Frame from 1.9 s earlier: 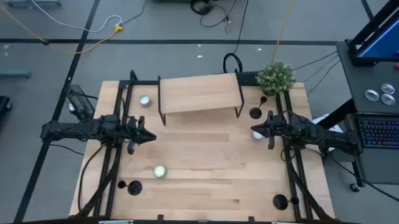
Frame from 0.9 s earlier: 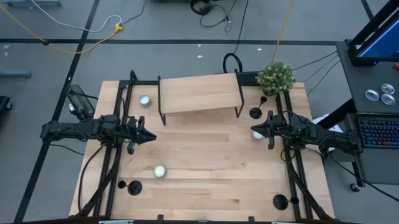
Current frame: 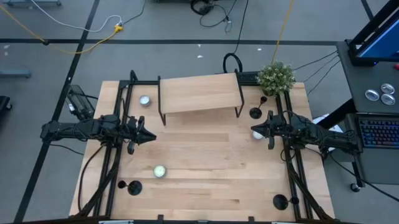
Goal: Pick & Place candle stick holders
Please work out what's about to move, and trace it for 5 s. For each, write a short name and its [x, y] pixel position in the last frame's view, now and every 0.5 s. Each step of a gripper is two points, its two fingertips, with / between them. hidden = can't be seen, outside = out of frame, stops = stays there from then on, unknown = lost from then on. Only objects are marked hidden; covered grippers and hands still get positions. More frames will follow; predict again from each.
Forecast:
robot's left gripper: [157, 137]/[156, 139] [157, 137]/[156, 139] [156, 123]/[155, 125] [150, 104]/[150, 104] [144, 89]/[145, 90] [139, 82]/[140, 83] [137, 82]/[139, 83] [133, 91]/[135, 92] [132, 88]/[141, 91] [139, 83]/[148, 89] [135, 89]/[142, 97]

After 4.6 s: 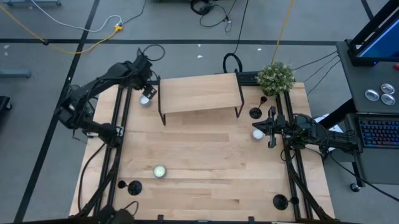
robot's left gripper: [141, 84]/[149, 91] [136, 89]/[141, 97] [138, 93]/[145, 98] [136, 91]/[144, 95] [138, 92]/[145, 94] [137, 91]/[142, 93] [137, 87]/[144, 88] [139, 84]/[146, 83] [140, 91]/[147, 89] [142, 97]/[149, 94] [145, 99]/[152, 97]

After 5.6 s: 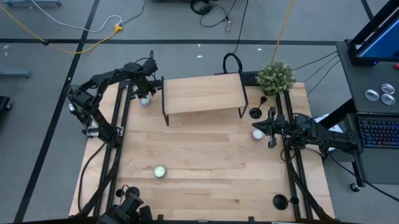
pale blue tealight candle: [145, 101] [145, 101] [145, 101] [145, 101] [145, 99] [142, 90] [140, 81] hidden [173, 82] stops
robot's left gripper: [146, 98]/[151, 97] [145, 97]/[149, 96] [147, 99]/[150, 98] [147, 98]/[150, 97] [148, 97]/[149, 97] [149, 94]/[149, 94] [145, 77]/[145, 77] [157, 67]/[157, 67] [181, 80]/[181, 80] [176, 84]/[176, 84] [178, 85]/[178, 85]

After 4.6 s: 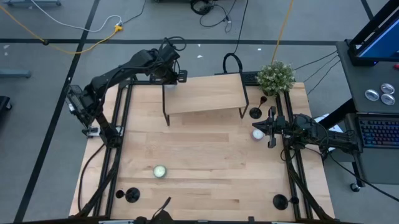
robot's left gripper: [176, 83]/[176, 83] [178, 85]/[178, 85] [177, 84]/[181, 84] [178, 86]/[181, 87] [162, 128]/[165, 131] [152, 143]/[153, 147] [152, 157]/[153, 161] [156, 159]/[159, 165] [155, 159]/[157, 166] [155, 160]/[157, 166] [158, 163]/[158, 164]

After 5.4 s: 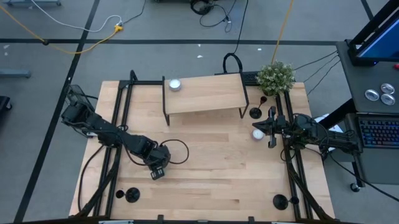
pale green tealight candle: hidden [166, 164] [169, 142] [173, 116] [174, 109] [176, 102] stops
robot's left gripper: [157, 166]/[157, 166] [161, 164]/[161, 164] [169, 135]/[169, 135] [174, 101]/[174, 101] [171, 96]/[171, 96] [173, 95]/[173, 95] [172, 92]/[173, 94] [166, 99]/[169, 103] [155, 126]/[159, 129] [148, 147]/[151, 151] [124, 174]/[128, 178]

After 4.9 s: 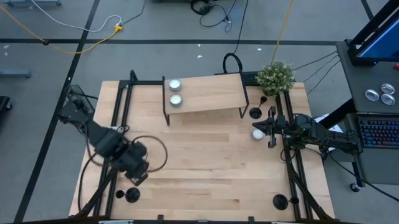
black candlestick holder: [129, 195] [129, 195] [129, 195] [129, 195] [129, 195] [129, 195] [129, 195] [130, 194] [138, 185] [159, 173] [189, 160]
robot's left gripper: [128, 170]/[131, 174] [110, 182]/[114, 186] [113, 180]/[118, 186] [111, 185]/[116, 194] [113, 184]/[118, 193] [118, 185]/[122, 193] [122, 191]/[122, 191] [128, 191]/[128, 192] [135, 185]/[135, 185] [149, 169]/[149, 169] [176, 155]/[177, 155]

